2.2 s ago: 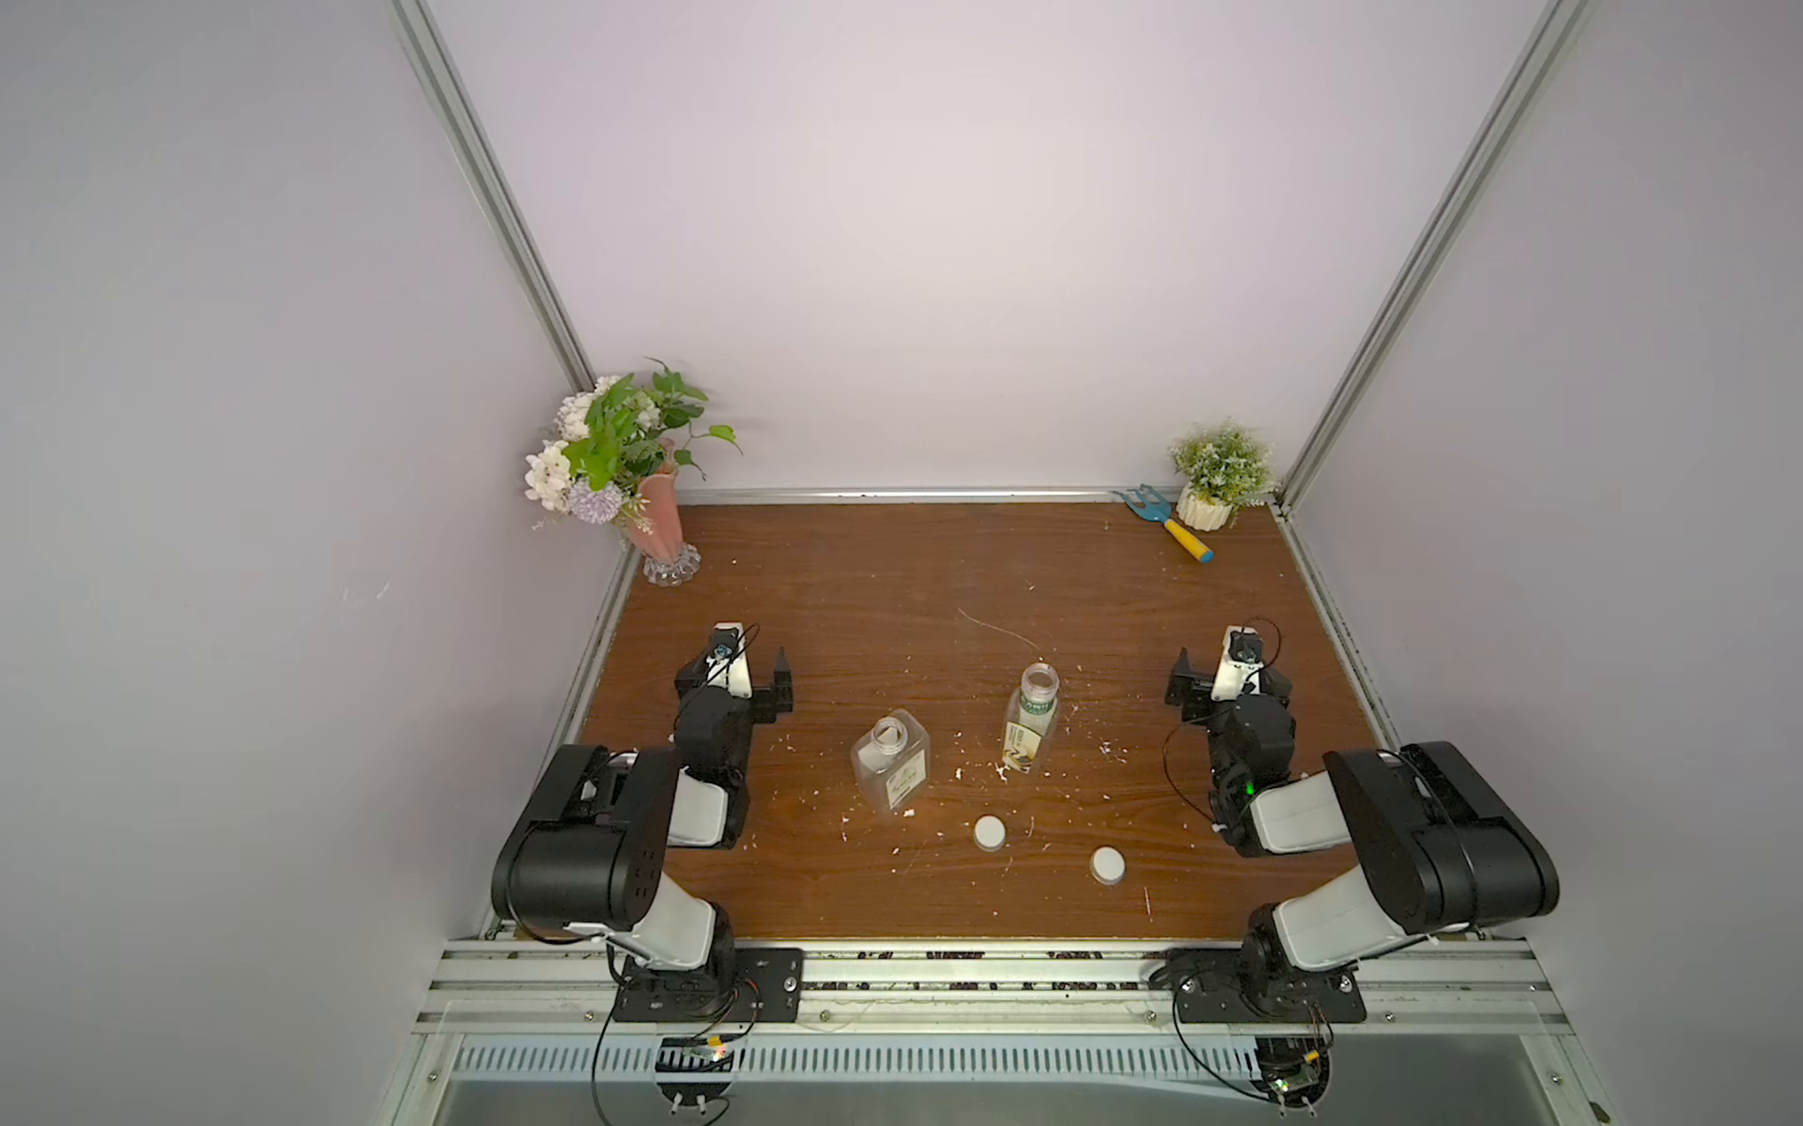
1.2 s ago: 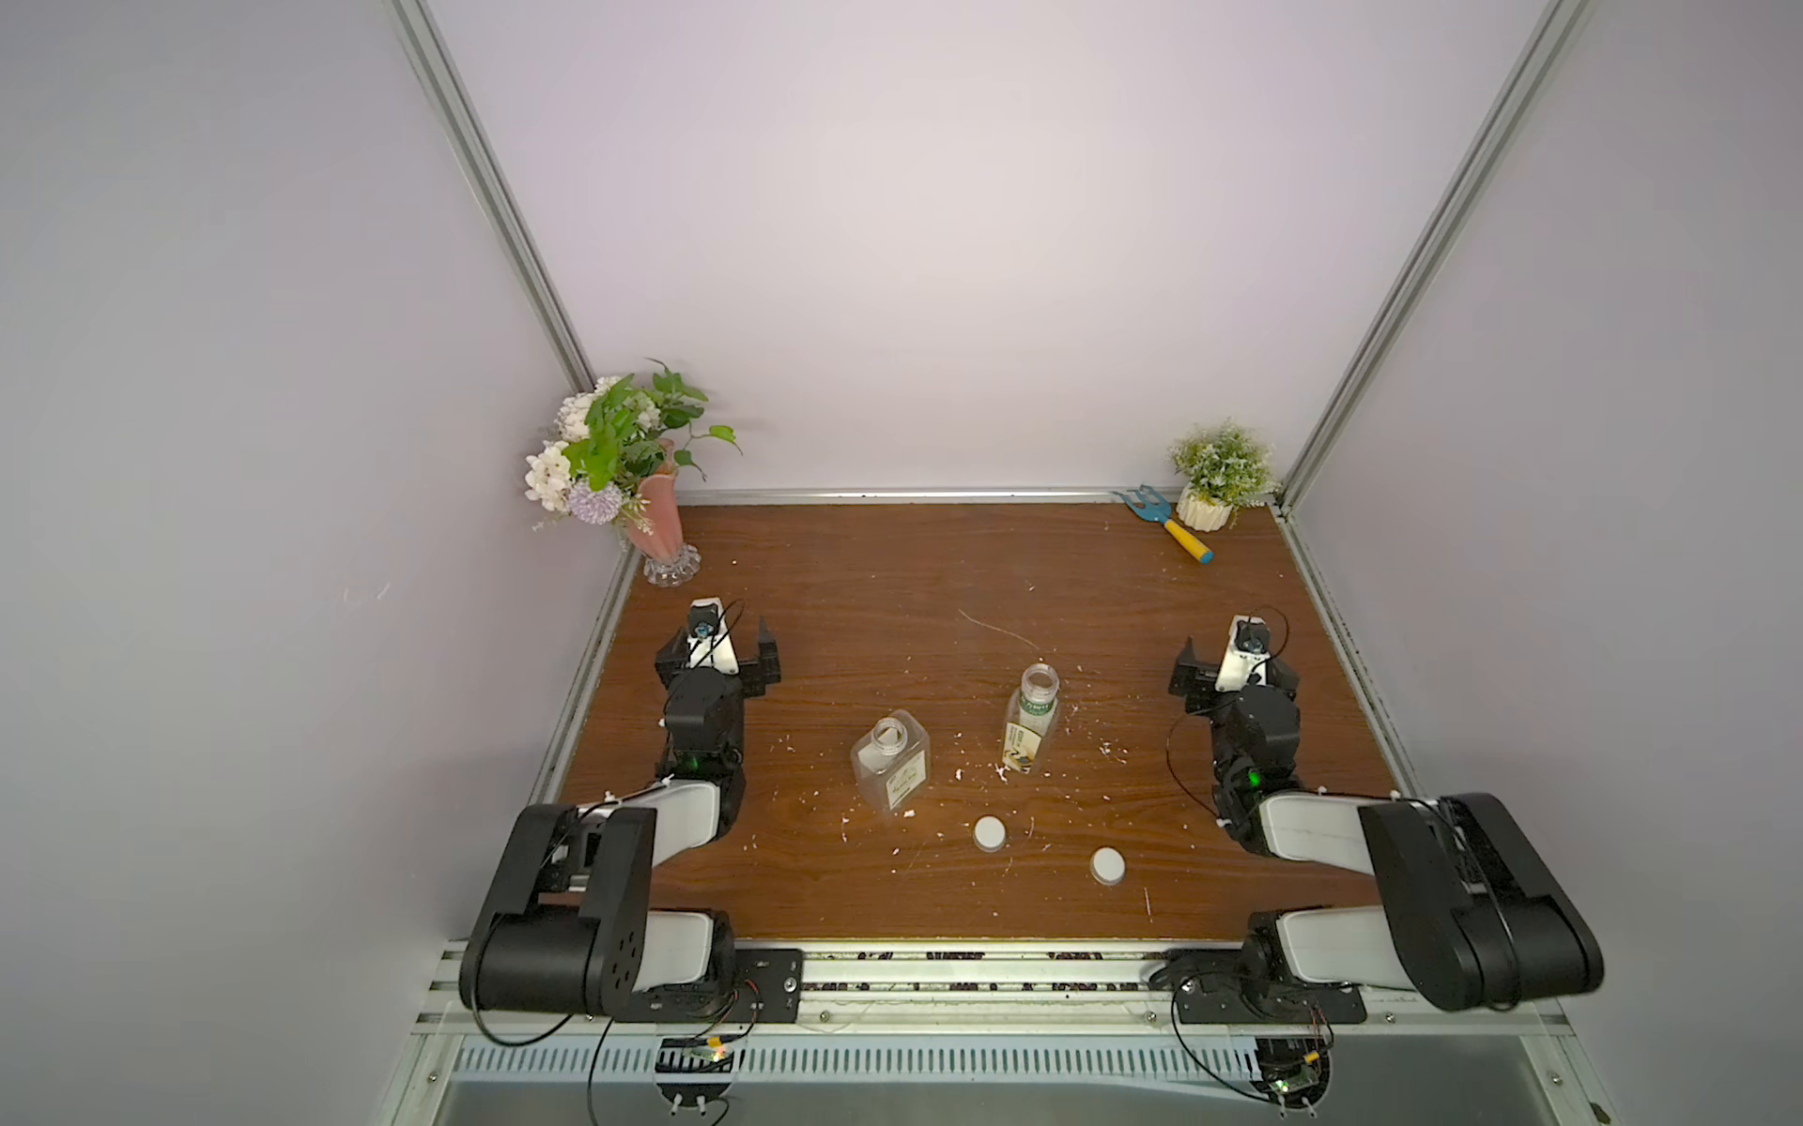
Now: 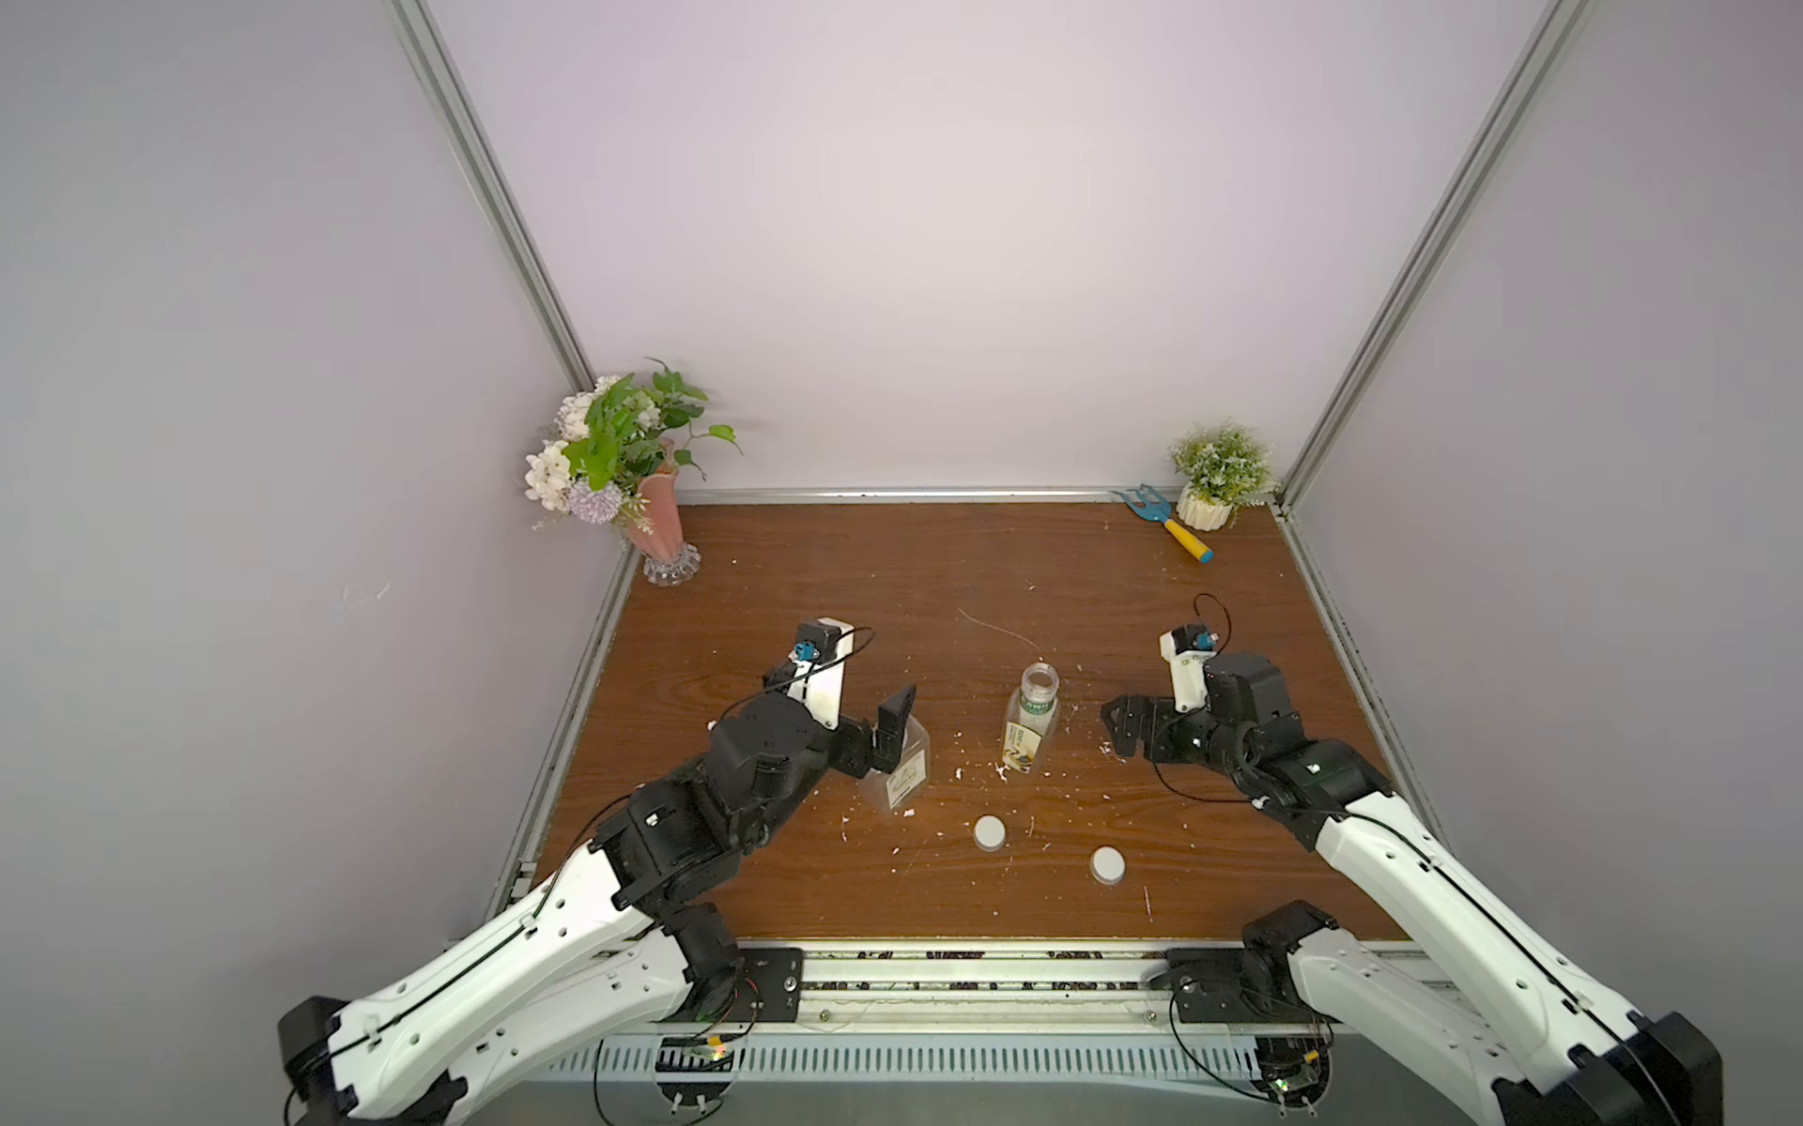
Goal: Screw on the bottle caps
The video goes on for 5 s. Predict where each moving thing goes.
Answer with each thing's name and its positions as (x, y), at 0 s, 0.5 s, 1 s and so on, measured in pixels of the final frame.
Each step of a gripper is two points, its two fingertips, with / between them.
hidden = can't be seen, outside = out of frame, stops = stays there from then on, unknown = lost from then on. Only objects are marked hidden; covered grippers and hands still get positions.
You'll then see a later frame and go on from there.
white bottle cap: (989, 833) (989, 833) (989, 833) (989, 833) (989, 833) hidden hidden hidden hidden (944, 749) (950, 727)
robot's left gripper: (833, 659)/(908, 681) (824, 702)/(896, 715) (834, 733)/(902, 749) (839, 750)/(904, 771) (839, 730)/(903, 754) (849, 737)/(912, 759) (858, 738)/(913, 757) (866, 738)/(915, 754) stops
robot's right gripper: (1104, 708)/(1167, 711) (1064, 776)/(1125, 769) (1068, 831)/(1132, 826) (1038, 847)/(1096, 827) (993, 847)/(1037, 815) (976, 856)/(1013, 825) (975, 844)/(1004, 819) (981, 842)/(1004, 824) (973, 833)/(994, 814) (948, 783)/(969, 762) (943, 729)/(964, 710)

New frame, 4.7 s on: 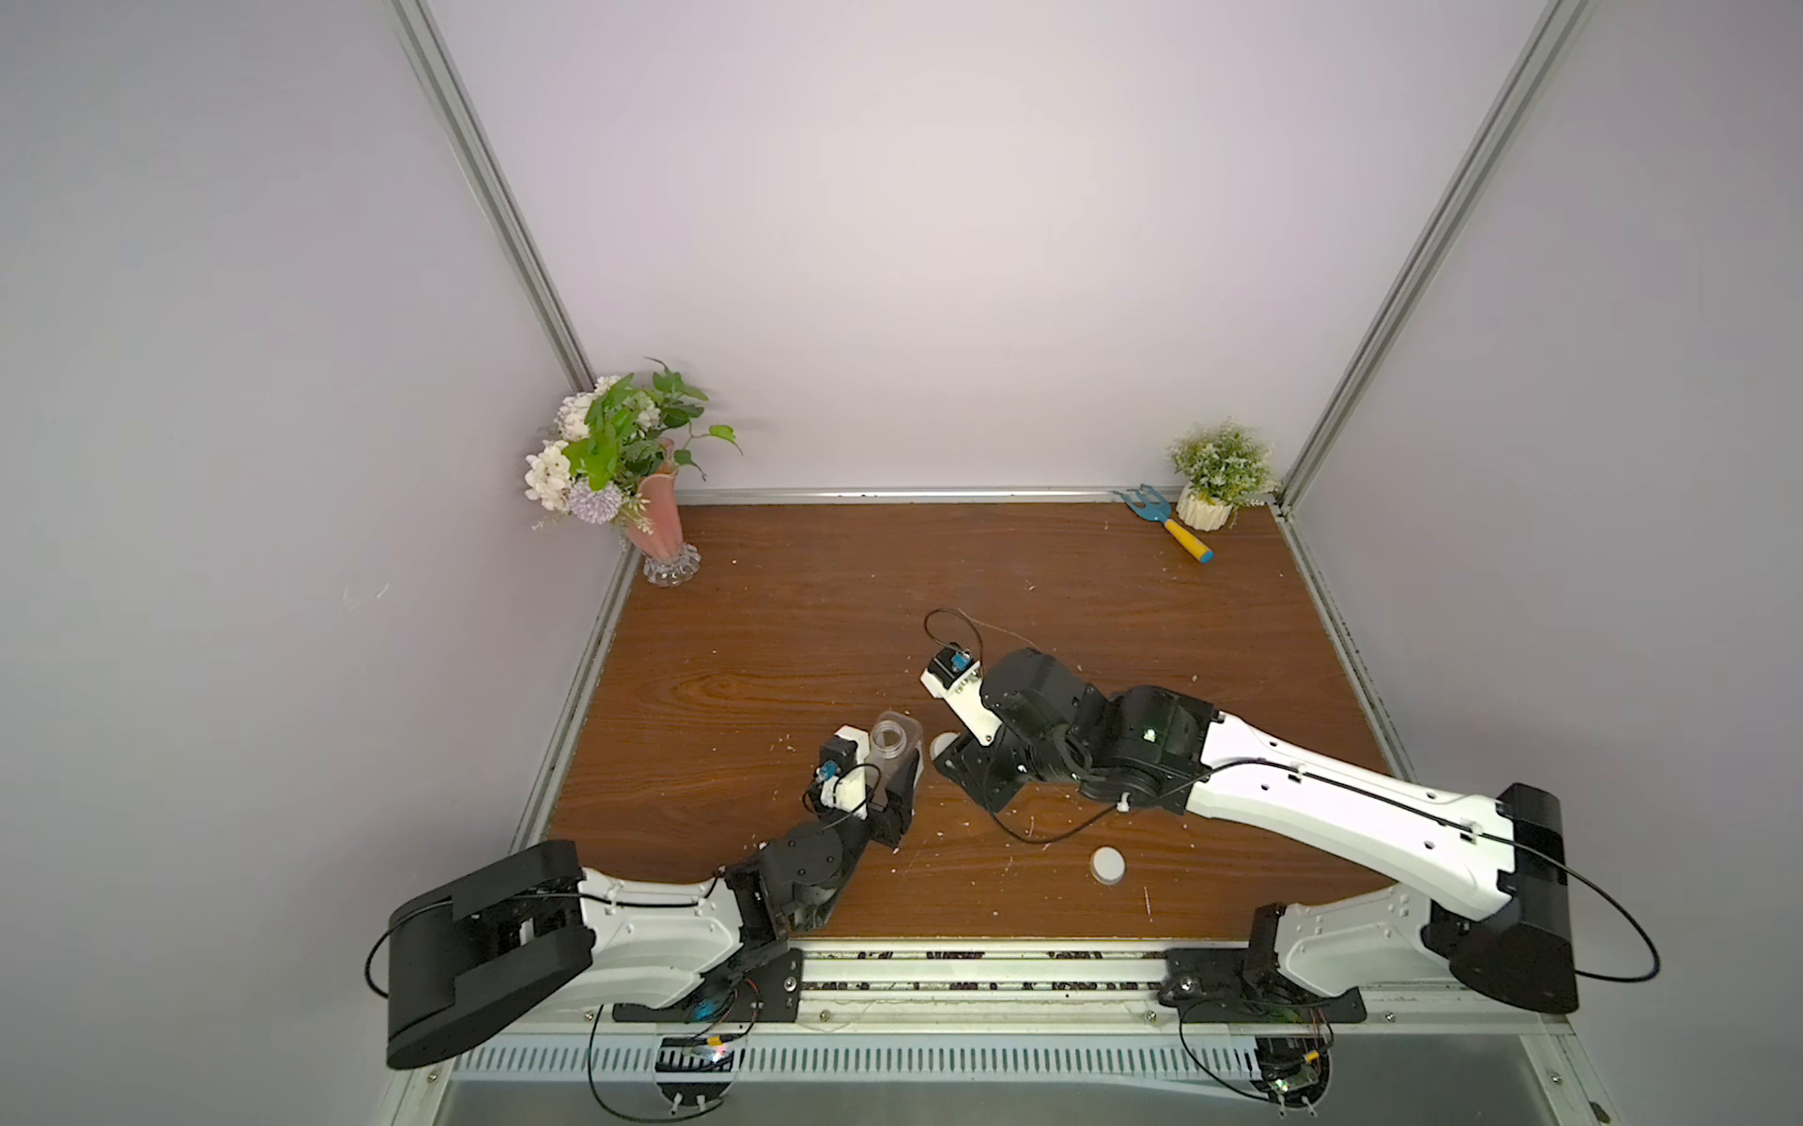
square clear bottle: (890, 763) (888, 758) (887, 741) (895, 727) (896, 726) (884, 716) (884, 715) (894, 716) (901, 721) stops
white bottle cap: (944, 749) (954, 712) (947, 683) (933, 644) (933, 639) hidden hidden hidden hidden hidden hidden
robot's right gripper: (940, 759)/(962, 739) (951, 724)/(972, 704) (944, 697)/(964, 679) (924, 649)/(944, 633) (924, 649)/(944, 633) (920, 656)/(940, 640) (900, 671)/(918, 654) (882, 684)/(900, 665) (893, 680)/(911, 660) (898, 687)/(916, 667) (910, 695)/(927, 674)

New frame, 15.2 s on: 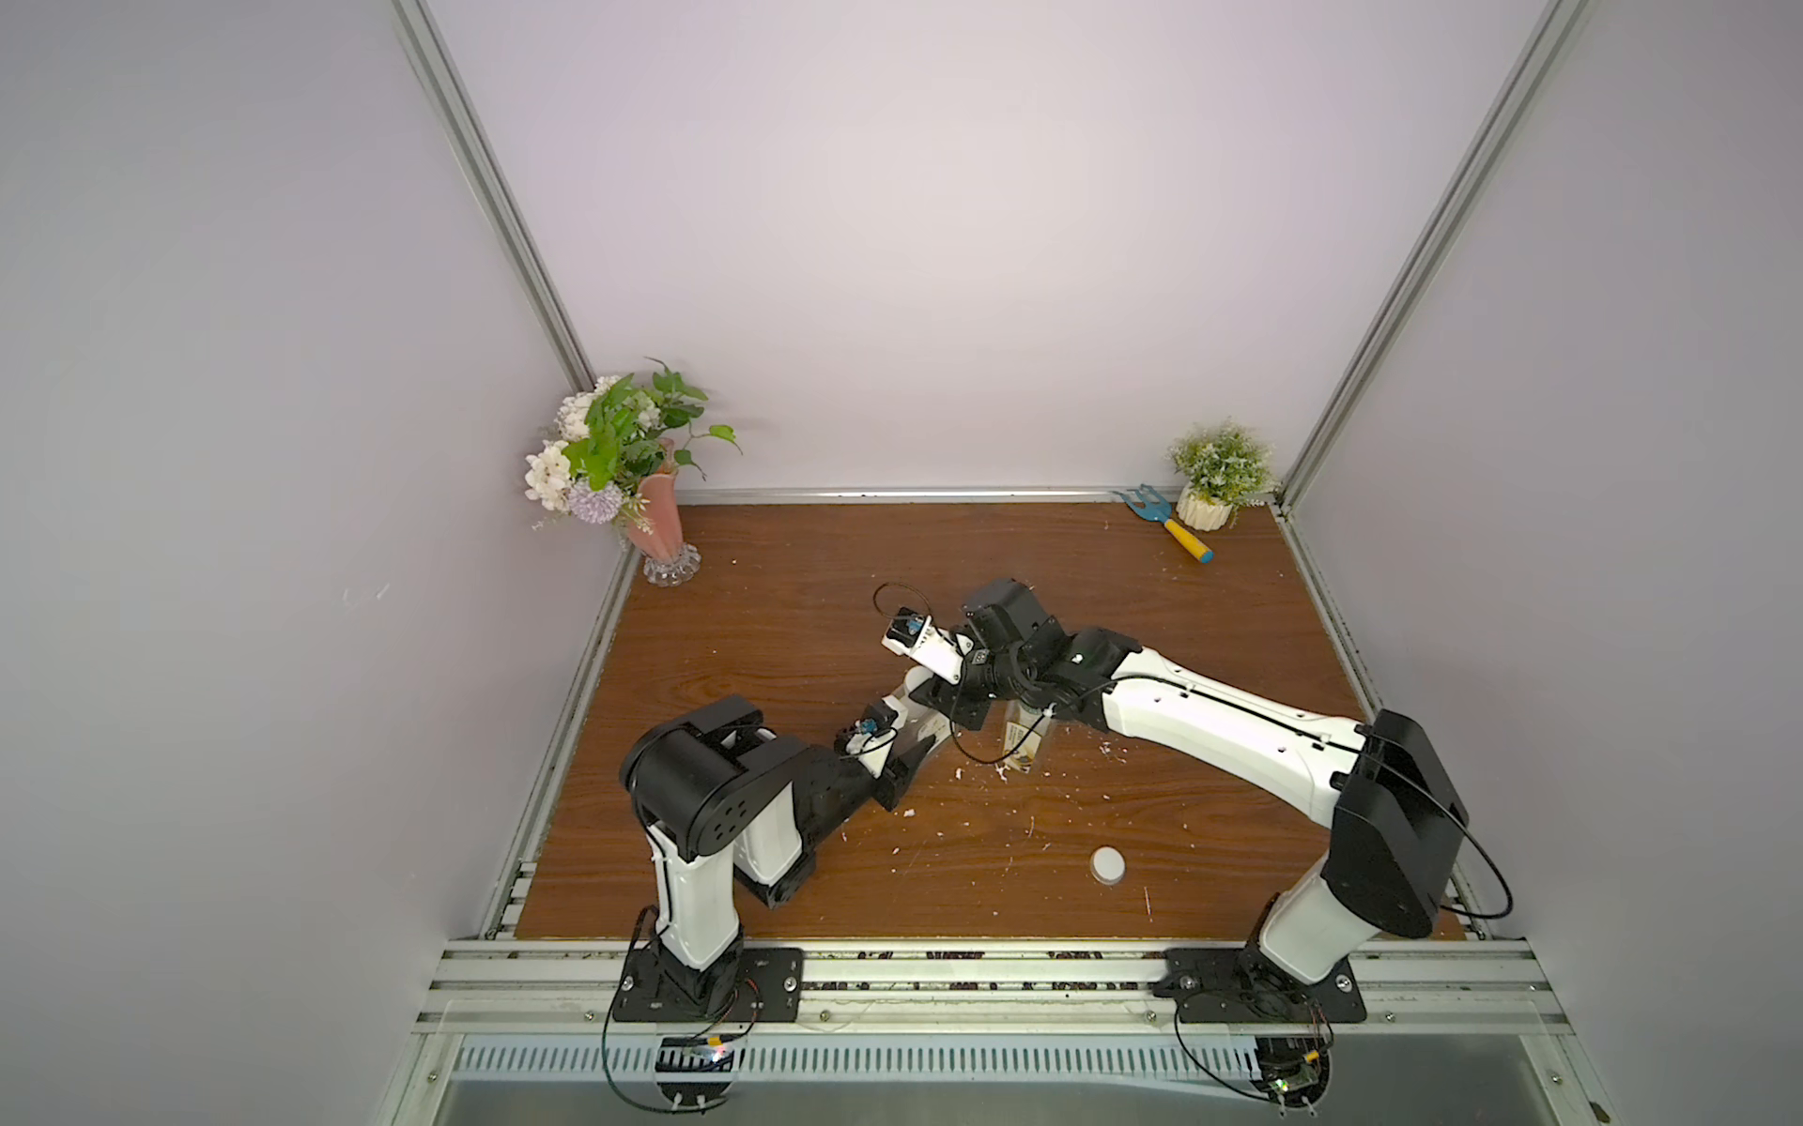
robot's right gripper: (916, 690)/(929, 664) (914, 686)/(927, 662) (915, 683)/(931, 661) (909, 679)/(928, 660) (904, 678)/(930, 658) (903, 658)/(940, 628) (933, 693)/(957, 655) (913, 691)/(933, 651) stops

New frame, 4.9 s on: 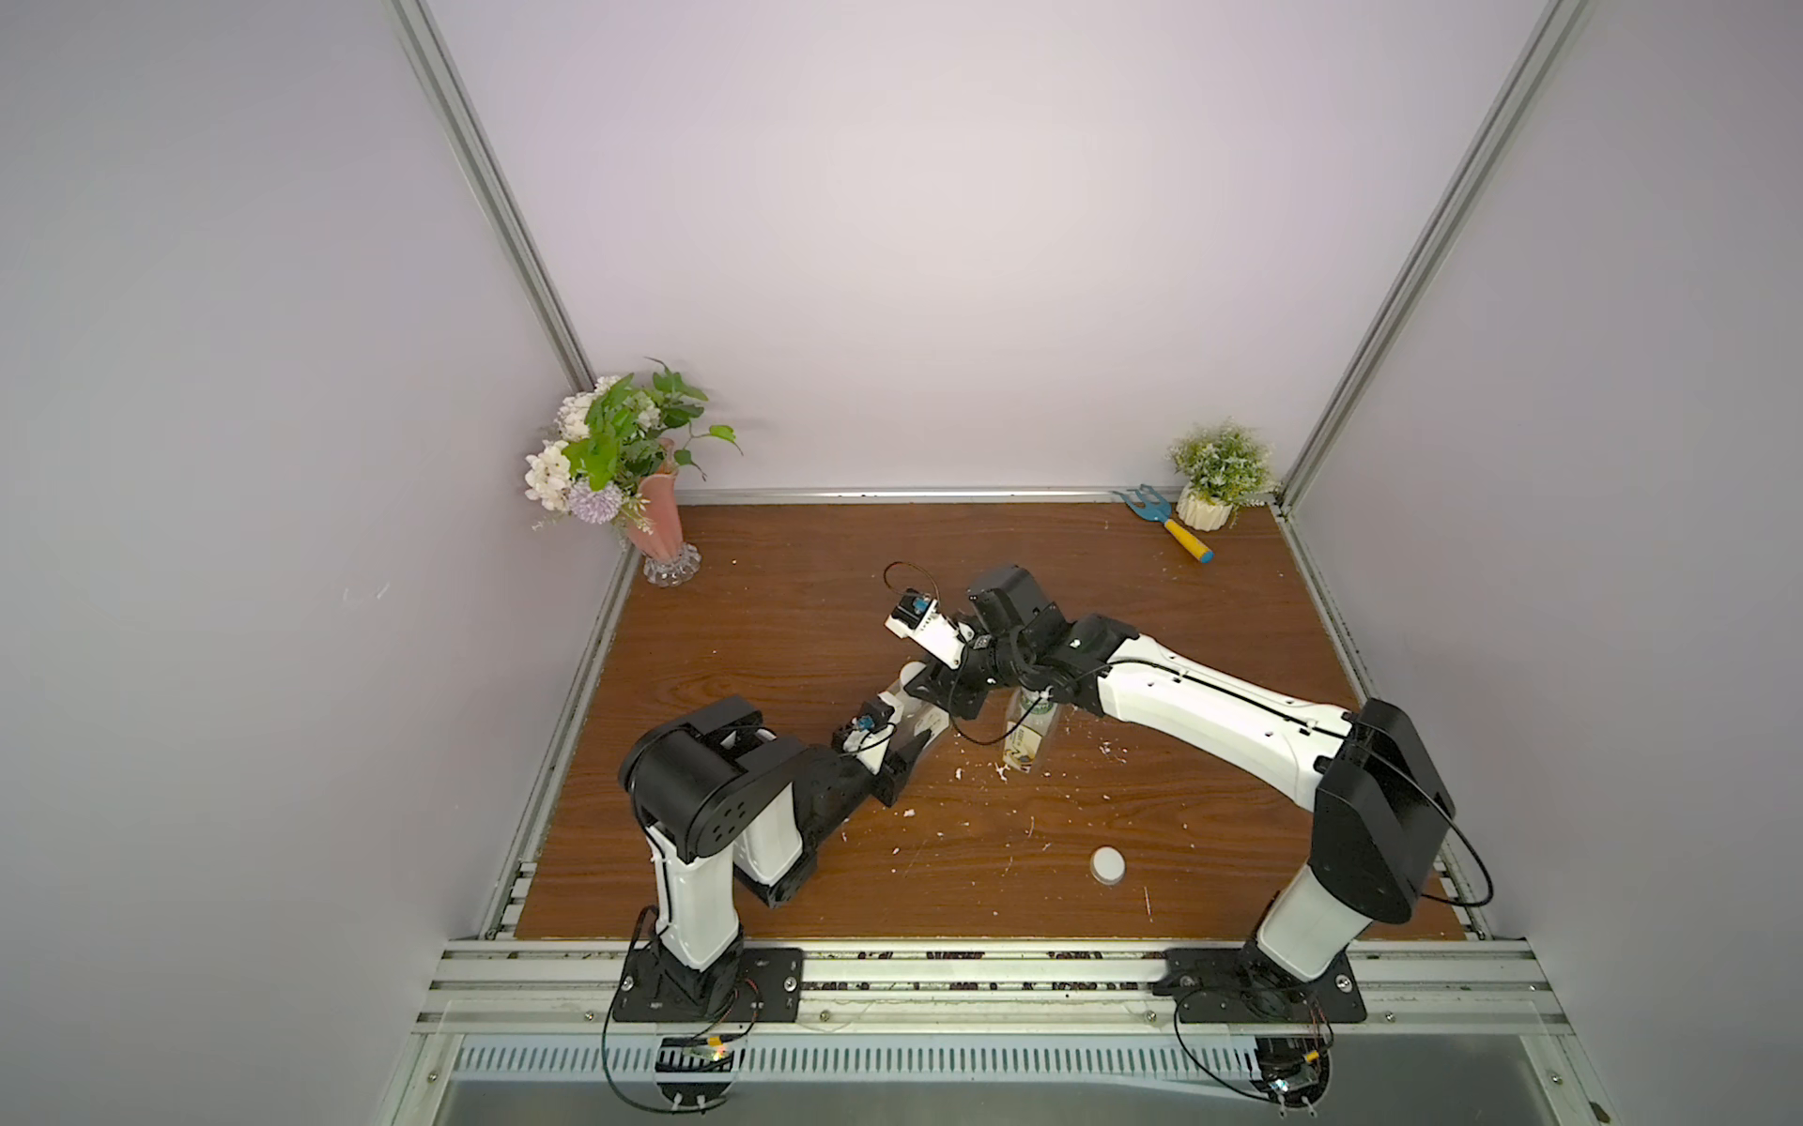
square clear bottle: (913, 712) (904, 712) (895, 716) (893, 718) (902, 711) (929, 701) (951, 707) (961, 723) stops
white bottle cap: (916, 676) (907, 674) (898, 675) (896, 676) (901, 671) (917, 660) (938, 656) (952, 673) stops
robot's left gripper: (905, 714)/(929, 732) (897, 712)/(922, 729) (887, 716)/(912, 732) (887, 716)/(913, 732) (893, 712)/(918, 730) (919, 699)/(941, 721) (931, 710)/(951, 735) (947, 724)/(965, 751) stops
robot's right gripper: (911, 684)/(924, 661) (903, 676)/(920, 658) (891, 675)/(912, 661) (886, 683)/(922, 651) (917, 671)/(948, 631) (958, 658)/(972, 613) (966, 659)/(975, 609) (970, 672)/(976, 621) (958, 686)/(960, 638) (952, 683)/(952, 650) (948, 686)/(949, 662)

